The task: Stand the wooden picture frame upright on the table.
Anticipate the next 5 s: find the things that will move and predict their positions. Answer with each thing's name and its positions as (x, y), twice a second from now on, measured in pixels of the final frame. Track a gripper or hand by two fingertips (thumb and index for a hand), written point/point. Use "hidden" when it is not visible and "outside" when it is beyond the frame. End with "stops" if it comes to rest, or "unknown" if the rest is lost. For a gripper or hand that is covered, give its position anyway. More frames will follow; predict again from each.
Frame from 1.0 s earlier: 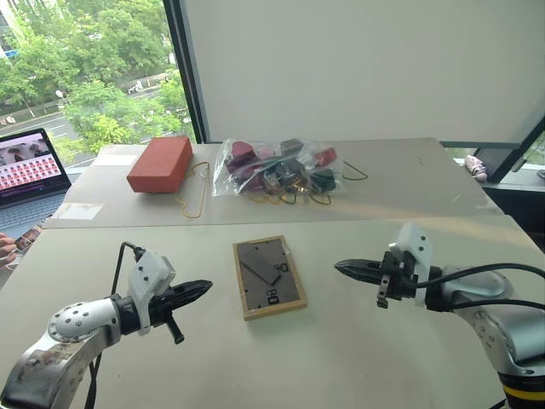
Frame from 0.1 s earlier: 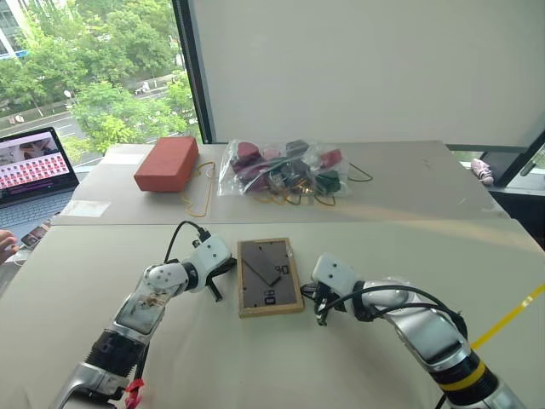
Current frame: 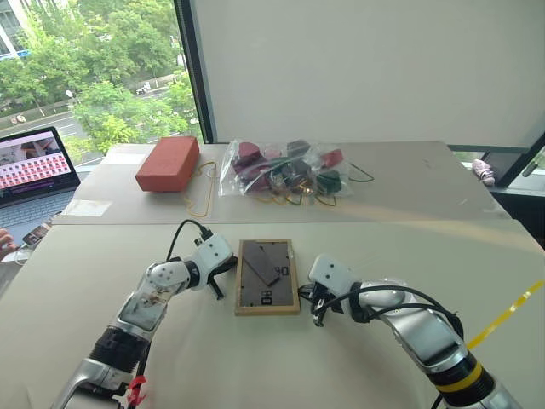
left gripper: (237, 258)/(238, 261) (232, 261)/(233, 263) (217, 262)/(215, 291) (239, 269)/(236, 291) (261, 282)/(257, 288) (257, 281)/(254, 287) (259, 282)/(256, 288) (260, 283)/(257, 289) (263, 283)/(260, 289) (260, 283)/(257, 289) (258, 279)/(257, 286)
right gripper: (299, 289)/(298, 292) (303, 286)/(302, 289) (318, 284)/(318, 286) (297, 285)/(297, 289) (290, 286)/(290, 290) (277, 241)/(267, 252) (264, 248)/(251, 261) (263, 258)/(255, 266) (316, 245)/(302, 261) (288, 273)/(291, 312) (270, 271)/(276, 302)
human hand: (17, 247)/(13, 238) outside outside outside outside outside outside outside (35, 256)/(48, 238) stops

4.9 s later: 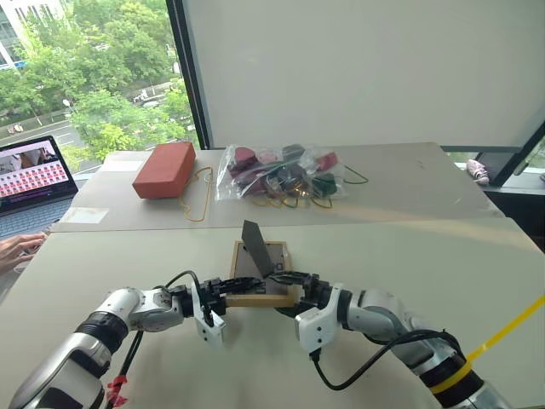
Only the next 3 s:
wooden picture frame: (260, 273) (269, 260) (278, 248) (286, 245) (288, 245) stops
left gripper: (262, 281)/(259, 288) (243, 268)/(250, 280) (224, 254)/(241, 272) (210, 244)/(234, 267) (212, 244)/(237, 268) (198, 251)/(225, 265) (186, 255)/(215, 261)
right gripper: (268, 275)/(274, 308) (279, 255)/(281, 277) (290, 234)/(289, 247) (301, 224)/(297, 229) (312, 215)/(307, 221) (350, 234)/(338, 238) (381, 253)/(362, 251)
human hand: (33, 256)/(46, 239) (33, 255)/(46, 238) (32, 254)/(45, 237) (30, 255)/(43, 236) (32, 248)/(34, 234) (31, 248)/(31, 238) (29, 251)/(31, 240)

